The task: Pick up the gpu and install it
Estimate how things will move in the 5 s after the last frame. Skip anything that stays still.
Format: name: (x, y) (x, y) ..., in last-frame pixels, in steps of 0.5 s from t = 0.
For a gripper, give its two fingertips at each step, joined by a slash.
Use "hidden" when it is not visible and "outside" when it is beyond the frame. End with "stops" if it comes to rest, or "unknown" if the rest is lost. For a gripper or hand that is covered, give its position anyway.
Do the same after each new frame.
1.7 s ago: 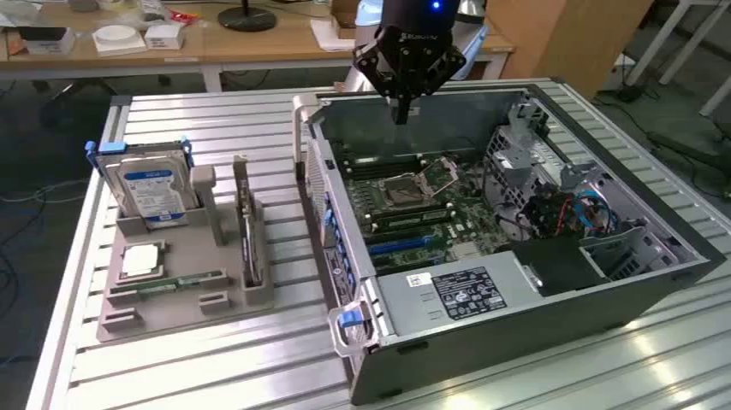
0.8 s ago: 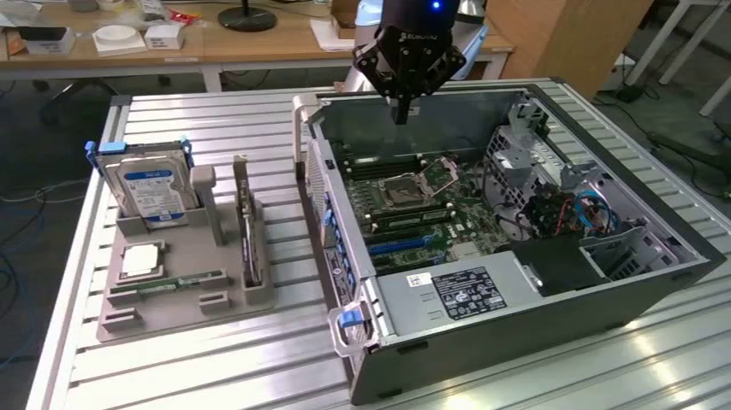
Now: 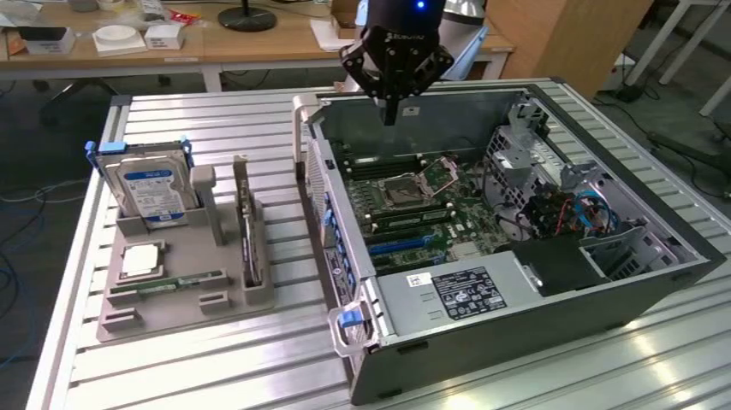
gripper: (385, 123)/(385, 123) (378, 124)/(378, 124) (373, 124)/(373, 124) (368, 125)/(368, 125) (363, 125)/(363, 125) (357, 126)/(357, 126) (350, 127)/(350, 127) (343, 127)/(343, 127) (337, 128)/(336, 128) (330, 128)/(329, 128) (322, 129)/(322, 129)

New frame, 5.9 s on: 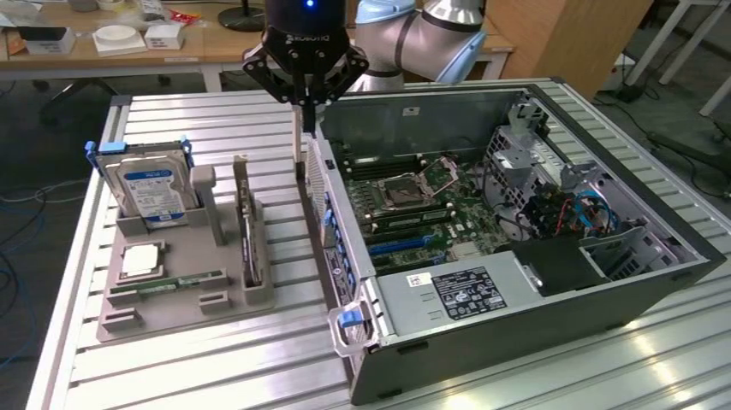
gripper: (309, 130)/(309, 130) (301, 131)/(301, 131) (293, 132)/(293, 132) (285, 132)/(285, 132) (277, 133)/(277, 133) (269, 134)/(268, 134) (260, 135)/(260, 135) (252, 135)/(252, 135) (245, 136)/(245, 136) (237, 137)/(237, 137) (229, 138)/(228, 138)

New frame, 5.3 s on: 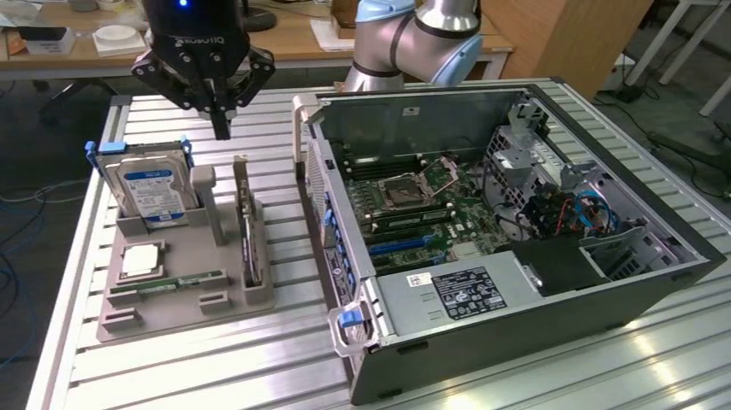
gripper: (223, 138)/(223, 138) (217, 139)/(217, 139) (217, 139)/(217, 139) (217, 139)/(217, 139) (219, 139)/(216, 139) (230, 138)/(204, 139) (237, 136)/(197, 139) (239, 135)/(193, 140) (240, 139)/(193, 143) (240, 143)/(194, 148) (241, 148)/(195, 153)

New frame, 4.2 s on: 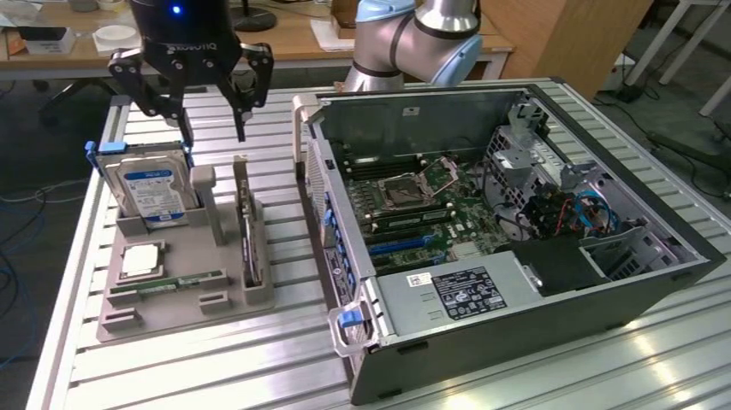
gripper: (240, 140)/(193, 145) (240, 144)/(194, 149) (241, 151)/(196, 156) (242, 156)/(197, 161) (243, 161)/(199, 167) (244, 167)/(200, 172) (245, 170)/(201, 176) (247, 173)/(204, 178) (248, 177)/(206, 182) (249, 182)/(207, 188) (250, 187)/(209, 193)

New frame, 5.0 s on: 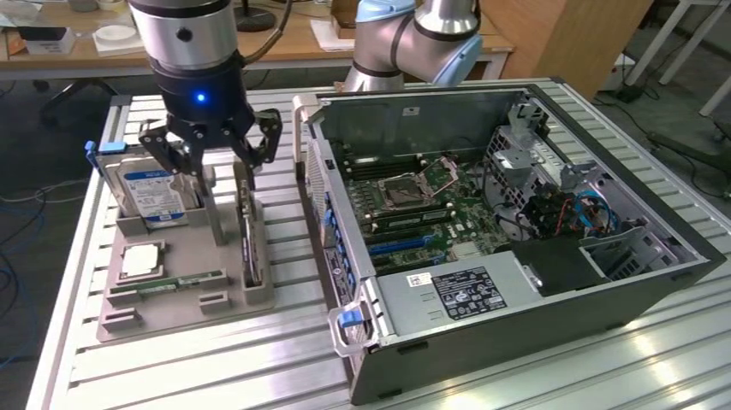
gripper: (250, 187)/(209, 193) (252, 193)/(211, 198) (253, 199)/(213, 204) (255, 206)/(214, 212) (256, 214)/(216, 220) (257, 218)/(218, 224) (258, 223)/(219, 229) (260, 229)/(221, 235) (262, 232)/(224, 238) (263, 234)/(225, 240) (264, 238)/(226, 244)

